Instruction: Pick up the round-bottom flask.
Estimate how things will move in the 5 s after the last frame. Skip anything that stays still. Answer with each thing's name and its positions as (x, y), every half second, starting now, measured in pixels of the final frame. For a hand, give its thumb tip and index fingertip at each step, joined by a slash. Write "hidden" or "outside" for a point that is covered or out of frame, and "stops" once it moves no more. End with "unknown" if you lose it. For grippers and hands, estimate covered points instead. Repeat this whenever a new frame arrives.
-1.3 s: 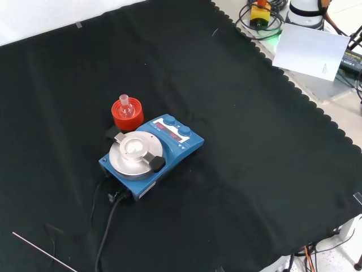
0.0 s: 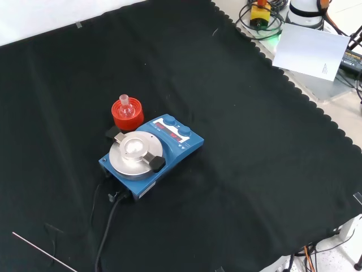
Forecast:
white five-fingered robot hand: outside outside (149, 10)/(119, 3) (143, 20)/(113, 12) (136, 30)/(106, 21) (135, 50)/(105, 42) (134, 73)/(106, 67) (136, 83)/(110, 80) (136, 88)/(111, 86) (135, 90)/(111, 87) (135, 93)/(111, 88)

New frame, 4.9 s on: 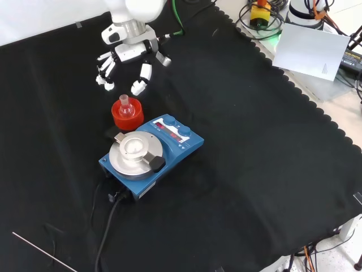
small glass round-bottom flask: (126, 107) (126, 107) (126, 107) (126, 107) (126, 107) (126, 107) (126, 107) (127, 107) (127, 107) (126, 108) (122, 99)
white five-fingered robot hand: (135, 92)/(110, 88) (137, 94)/(113, 91) (141, 102)/(117, 100) (140, 100)/(116, 98) (138, 99)/(115, 96) (137, 99)/(114, 97) (137, 99)/(115, 97) (137, 101)/(117, 99) (136, 102)/(120, 100) (136, 104)/(122, 101) (133, 95)/(118, 91)

